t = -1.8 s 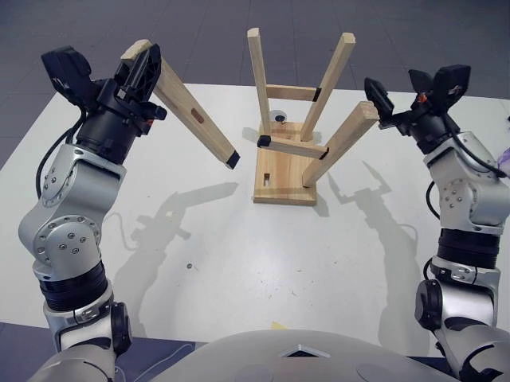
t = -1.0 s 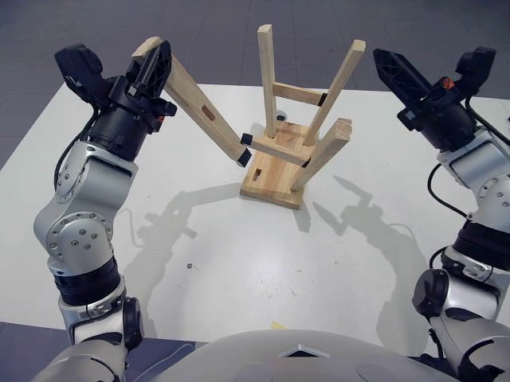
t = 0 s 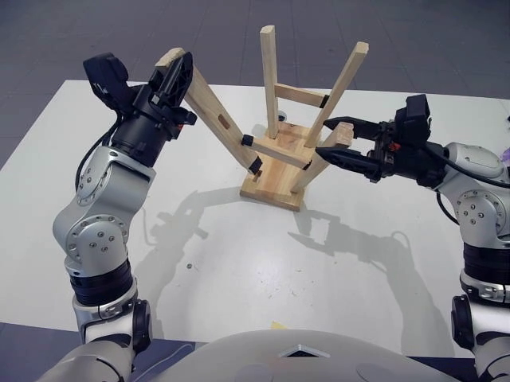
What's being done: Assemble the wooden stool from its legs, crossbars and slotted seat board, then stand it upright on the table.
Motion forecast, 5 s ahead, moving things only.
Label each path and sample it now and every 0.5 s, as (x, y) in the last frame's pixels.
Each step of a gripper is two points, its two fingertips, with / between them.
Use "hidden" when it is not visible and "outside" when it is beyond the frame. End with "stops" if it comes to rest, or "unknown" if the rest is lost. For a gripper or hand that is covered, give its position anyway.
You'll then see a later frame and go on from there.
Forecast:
wooden stool leg: (212, 113) (215, 133) (218, 134) (222, 133) (224, 133) (227, 133) (230, 128) (236, 126) (251, 134) (265, 142) (265, 143)
wooden stool assembly: (295, 133) (294, 134) (293, 134) (289, 135) (286, 137) (286, 138) (292, 134) (297, 133) (316, 146) (334, 158) (335, 158)
left gripper: (172, 56)/(190, 52) (178, 84)/(194, 82) (182, 85)/(198, 82) (193, 84)/(209, 82) (199, 85)/(215, 84) (205, 86)/(220, 86) (210, 80)/(227, 80) (216, 77)/(234, 78) (236, 85)/(254, 87) (255, 93)/(273, 97) (255, 94)/(273, 99)
right gripper: (315, 149)/(324, 123) (310, 146)/(320, 123) (307, 144)/(316, 123) (295, 149)/(305, 127) (287, 156)/(297, 132) (285, 163)/(295, 139) (291, 114)/(295, 91) (306, 65)/(316, 61) (311, 40)/(308, 54) (310, 35)/(297, 59) (295, 93)/(303, 94)

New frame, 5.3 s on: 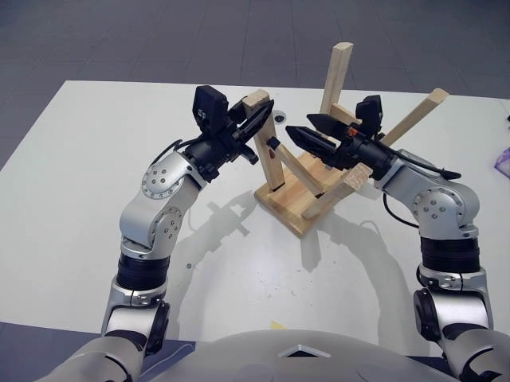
wooden stool leg: (265, 143) (265, 138) (250, 146) (249, 134) (251, 135) (232, 128) (231, 129) (229, 130) (224, 124) (222, 128) (217, 122)
wooden stool assembly: (335, 158) (335, 156) (319, 152) (319, 147) (320, 142) (292, 131) (290, 132) (287, 132) (283, 130) (280, 131) (275, 128)
left gripper: (255, 95)/(273, 99) (257, 88)/(277, 95) (235, 99)/(254, 103) (237, 81)/(257, 85) (230, 84)/(249, 84) (217, 83)/(234, 84) (214, 83)/(231, 85) (211, 84)/(228, 86) (207, 76)/(225, 79) (199, 79)/(217, 79) (196, 71)/(214, 70)
right gripper: (285, 127)/(307, 115) (273, 142)/(297, 127) (273, 149)/(296, 132) (272, 142)/(296, 127) (309, 77)/(315, 84) (376, 8)/(371, 29) (345, 65)/(346, 68) (313, 122)/(322, 107) (300, 141)/(311, 121) (297, 138)/(309, 117) (294, 140)/(306, 118)

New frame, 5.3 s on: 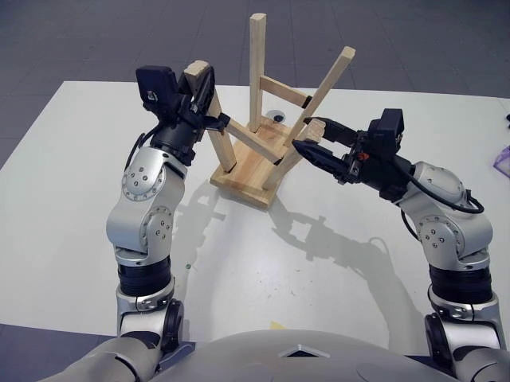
wooden stool leg: (214, 119) (215, 122) (209, 124) (215, 127) (216, 129) (203, 118) (179, 104) (190, 97) (198, 98) (199, 97) (201, 102)
left gripper: (194, 67)/(213, 66) (194, 70)/(213, 69) (181, 74)/(199, 72) (193, 79)/(211, 78) (192, 79)/(210, 78) (175, 66)/(193, 65) (150, 53)/(171, 51) (181, 45)/(203, 51) (191, 45)/(214, 52) (185, 42)/(209, 47) (185, 47)/(208, 52)
right gripper: (292, 142)/(304, 119) (292, 139)/(304, 118) (289, 158)/(307, 131) (289, 171)/(313, 140) (289, 175)/(313, 143) (288, 176)/(311, 145) (287, 172)/(311, 140) (282, 159)/(309, 122) (276, 156)/(301, 121) (274, 153)/(294, 129) (275, 151)/(293, 133)

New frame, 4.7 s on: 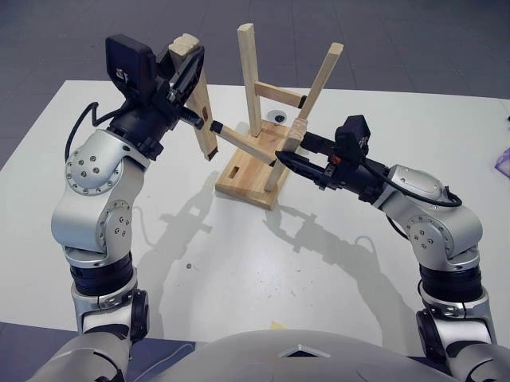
wooden stool leg: (197, 98) (204, 106) (212, 114) (212, 117) (213, 121) (216, 127) (216, 130) (227, 138) (225, 135) (222, 137) (215, 131)
wooden stool assembly: (269, 130) (271, 129) (272, 129) (273, 129) (275, 128) (278, 127) (278, 128) (288, 135) (285, 133) (278, 135) (276, 131)
left gripper: (179, 41)/(203, 46) (190, 52)/(212, 56) (201, 63)/(222, 67) (194, 67)/(214, 69) (189, 71)/(208, 71) (189, 81)/(206, 80) (192, 86)/(210, 88) (218, 83)/(253, 98) outside (235, 34)/(284, 45) outside
right gripper: (275, 152)/(292, 134) (276, 151)/(293, 133) (277, 150)/(293, 132) (277, 149)/(293, 132) (277, 149)/(294, 132) (280, 149)/(297, 132) (281, 150)/(298, 134) (273, 142)/(299, 114) outside (261, 123)/(290, 107) (295, 0)/(327, 0)

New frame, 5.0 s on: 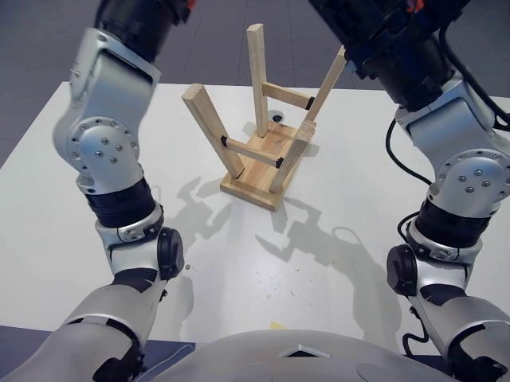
wooden stool leg: (215, 131) (220, 132) (211, 125) (200, 118) (201, 118) (195, 113) (186, 90) (190, 81) (189, 85) (195, 89) (196, 89)
wooden stool assembly: (276, 131) (280, 135) (274, 131) (263, 129) (263, 130) (256, 127) (238, 118) (229, 112) (233, 114) (246, 114) (246, 114)
left gripper: outside (202, 27)/(249, 22) (148, 17)/(195, 8) (104, 80)/(150, 71) (210, 173)/(242, 198) (219, 161)/(251, 184) (183, 143)/(220, 159) (183, 136)/(225, 144) (183, 146)/(232, 153) (192, 136)/(232, 156) (217, 138)/(243, 167)
right gripper: (295, 0)/(327, 0) (258, 78)/(288, 61) (319, 67)/(337, 68) (268, 184)/(295, 166) (309, 187)/(335, 173) (306, 178)/(332, 165) (302, 180)/(327, 167) (300, 179)/(325, 165) (285, 174)/(310, 158) (300, 156)/(327, 140) (284, 155)/(305, 137)

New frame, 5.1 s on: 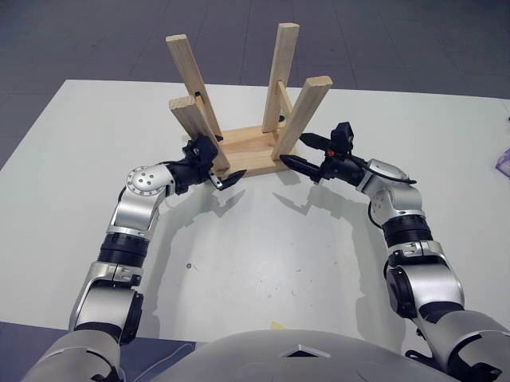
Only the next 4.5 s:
wooden stool leg: (195, 88) (201, 88) (204, 109) (205, 108) (209, 102) (208, 102) (207, 104) (208, 103) (214, 106) (217, 128)
wooden stool assembly: (245, 114) (239, 123) (247, 145) (245, 145) (245, 141) (246, 139) (248, 140) (248, 140) (252, 137) (261, 133)
left gripper: (222, 138)/(246, 169) (223, 142)/(236, 170) (227, 163)/(247, 201) (198, 162)/(228, 195) (209, 158)/(225, 199) (207, 161)/(221, 205) (201, 164)/(212, 197) (211, 170)/(219, 190) (211, 172)/(217, 181) (209, 164)/(218, 171)
right gripper: (280, 156)/(299, 137) (273, 185)/(284, 162) (287, 197)/(299, 170) (294, 186)/(312, 164) (280, 202)/(292, 173) (273, 204)/(286, 175) (278, 202)/(291, 175) (275, 196)/(289, 177) (280, 188)/(292, 179) (299, 168)/(311, 164)

